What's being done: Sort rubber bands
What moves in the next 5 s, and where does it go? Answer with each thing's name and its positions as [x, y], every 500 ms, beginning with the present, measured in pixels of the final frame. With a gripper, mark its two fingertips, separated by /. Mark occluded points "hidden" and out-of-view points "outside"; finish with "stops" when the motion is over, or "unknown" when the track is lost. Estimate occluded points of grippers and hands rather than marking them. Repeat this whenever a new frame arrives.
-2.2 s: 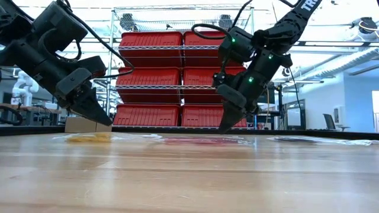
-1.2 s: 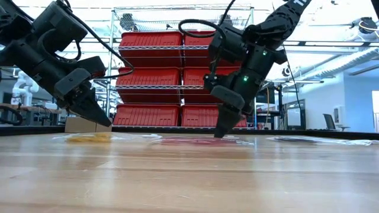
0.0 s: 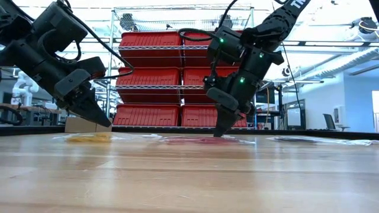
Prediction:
robot's right gripper: [215, 137]/[215, 137] [209, 126]/[209, 126] [256, 132]/[256, 132] [321, 124]/[321, 124] [315, 145]/[315, 145] [320, 128]/[320, 128] [315, 125]/[315, 125] [317, 143]/[317, 143] [315, 144]/[315, 144] [314, 144]/[314, 144] [311, 144]/[311, 144]

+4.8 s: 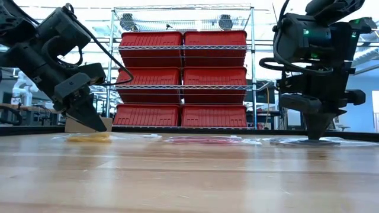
robot's left gripper: [105, 130]/[105, 130] [105, 130]/[105, 130] [106, 129]/[106, 129] [108, 127]/[108, 127] [124, 94]/[124, 94] [119, 55]/[119, 55] [110, 46]/[110, 46] [104, 55]/[104, 55] [102, 64]/[102, 64] stops
robot's right gripper: [312, 144]/[312, 144] [307, 143]/[307, 143] [308, 142]/[308, 142] [308, 141]/[308, 141] [289, 122]/[289, 122] [259, 76]/[259, 76] [268, 55]/[268, 55] [285, 68]/[285, 68] [287, 65]/[287, 65] [285, 73]/[285, 73] [289, 64]/[289, 64]

